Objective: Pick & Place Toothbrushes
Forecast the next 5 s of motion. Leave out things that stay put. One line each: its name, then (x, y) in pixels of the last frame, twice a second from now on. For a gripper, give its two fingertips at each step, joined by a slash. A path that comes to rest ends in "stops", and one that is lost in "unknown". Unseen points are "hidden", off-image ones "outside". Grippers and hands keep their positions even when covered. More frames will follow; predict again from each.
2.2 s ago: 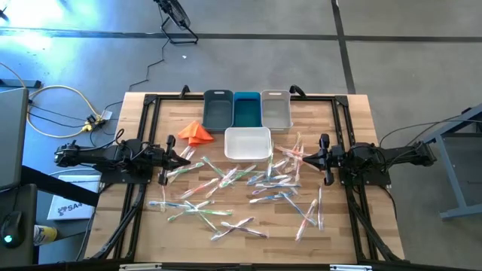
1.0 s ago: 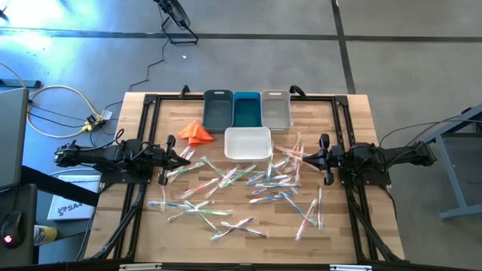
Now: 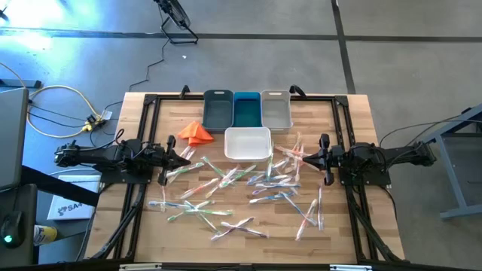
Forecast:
robot's left gripper: (191, 165)/(191, 165) (191, 165)/(191, 165) (191, 165)/(191, 165) (191, 163)/(191, 163) (190, 156)/(190, 156) (191, 151)/(191, 151) stops
robot's right gripper: (303, 160)/(303, 159) (303, 160)/(303, 159) (303, 160)/(303, 159) (304, 158)/(304, 158) (306, 154)/(306, 154) (307, 148)/(307, 148) (301, 146)/(301, 146) (295, 143)/(295, 143) (292, 139)/(292, 139) (290, 137)/(290, 137) (289, 147)/(289, 147)

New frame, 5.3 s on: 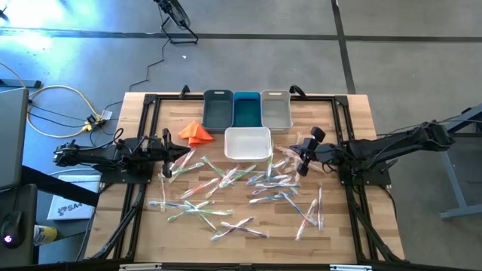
pale wrapped toothbrush: (303, 161) (303, 161) (303, 161) (303, 161) (303, 161) (300, 158) (297, 150) (297, 142) (297, 134) (294, 125) (286, 116)
robot's right gripper: (290, 147)/(290, 147) (291, 152)/(293, 148) (294, 160)/(297, 155) (293, 159)/(296, 155) (294, 158)/(294, 158) (291, 155)/(291, 154) (290, 145)/(290, 145) (291, 135)/(292, 134) (292, 118)/(292, 118) (286, 114)/(287, 114) (279, 105)/(279, 105)

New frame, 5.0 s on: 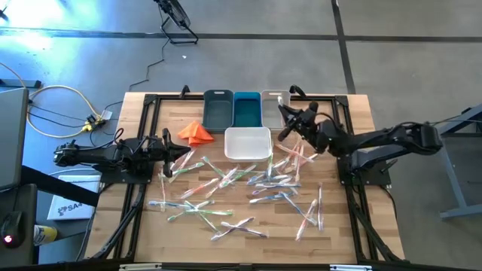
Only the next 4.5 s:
pale wrapped toothbrush: (286, 116) (279, 99) (278, 90) (277, 94) (278, 99) (278, 104) (277, 111) stops
robot's right gripper: (279, 105)/(279, 105) (272, 88)/(272, 88) (272, 80)/(272, 80) (271, 87)/(271, 87) (272, 97)/(273, 97) (273, 99)/(273, 99) (271, 103)/(271, 103) (270, 105)/(272, 103) (269, 103)/(272, 101) (265, 100)/(268, 99)

